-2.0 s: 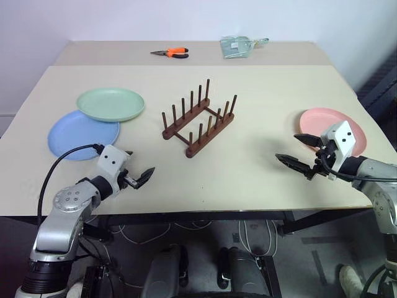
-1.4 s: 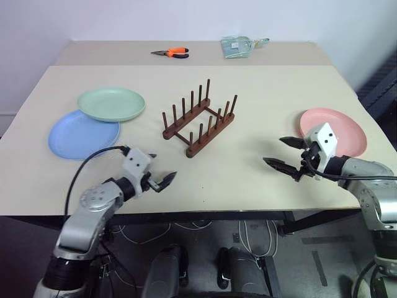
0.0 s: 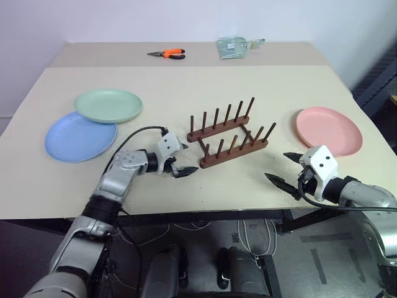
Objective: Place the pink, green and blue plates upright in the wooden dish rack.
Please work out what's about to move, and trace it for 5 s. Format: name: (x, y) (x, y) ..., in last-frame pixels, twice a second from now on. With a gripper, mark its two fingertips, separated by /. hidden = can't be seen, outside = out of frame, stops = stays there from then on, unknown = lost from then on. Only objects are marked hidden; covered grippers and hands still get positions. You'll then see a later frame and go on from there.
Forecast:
wooden dish rack: (229, 137) (231, 137) (229, 132) (227, 125) (226, 120) (230, 120) (230, 120) (230, 120) (232, 120) (230, 120) (228, 120)
pink plate: (329, 131) (332, 132) (331, 131) (329, 130) (327, 111) (310, 32) (272, 72) (269, 97) (270, 97) (268, 97) (265, 96)
green plate: (108, 106) (112, 106) (110, 106) (109, 106) (109, 106) (113, 105) (113, 105) (113, 105) (114, 103) (125, 94) (197, 78)
blue plate: (81, 136) (84, 135) (83, 136) (82, 137) (82, 137) (86, 135) (86, 135) (86, 135) (87, 132) (84, 127) (82, 131)
left gripper: (188, 147)/(199, 168) (210, 176)/(215, 185) (210, 164)/(216, 173) (209, 158)/(215, 166) (204, 153)/(210, 161) (193, 153)/(200, 160) (194, 153)/(200, 161) (176, 127)/(198, 139) (95, 98)/(99, 110) (99, 101)/(104, 110) (166, 82)/(165, 91)
right gripper: (283, 154)/(264, 173) (264, 158)/(260, 161) (279, 149)/(276, 153) (300, 144)/(296, 149) (313, 118)/(310, 123) (318, 21)/(313, 23) (282, 61)/(277, 63) (303, 49)/(284, 53) (243, 72)/(226, 108) (220, 117)/(206, 148) (198, 102)/(190, 137)

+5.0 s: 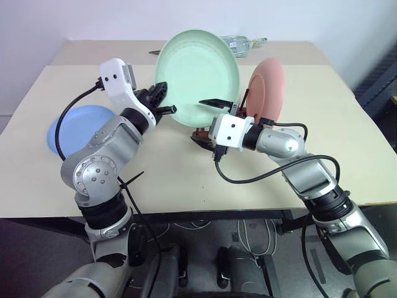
pink plate: (265, 96) (267, 97) (259, 94) (257, 94) (257, 95) (259, 95) (261, 96) (262, 96) (263, 96) (263, 96) (259, 94)
green plate: (197, 78) (193, 78) (226, 61) (230, 75) (230, 92) stops
blue plate: (82, 131) (85, 130) (77, 134) (75, 135) (76, 134) (93, 118) (123, 92) (158, 67) (176, 59) (189, 21) (194, 49)
left gripper: (166, 82)/(165, 91) (161, 70)/(163, 74) (154, 128)/(168, 137) (161, 147)/(176, 157) (148, 133)/(172, 142) (114, 104)/(137, 103) (114, 96)/(127, 100) (124, 85)/(128, 93) (140, 78)/(142, 87) (80, 101)/(100, 97) (131, 135)/(151, 141)
right gripper: (198, 102)/(190, 137) (192, 112)/(193, 117) (225, 69)/(221, 71) (230, 72)/(225, 73) (241, 57)/(222, 69) (234, 57)/(213, 83) (210, 83)/(196, 116) (188, 104)/(182, 140) (182, 105)/(185, 115) (185, 56)/(180, 62) (192, 55)/(187, 57)

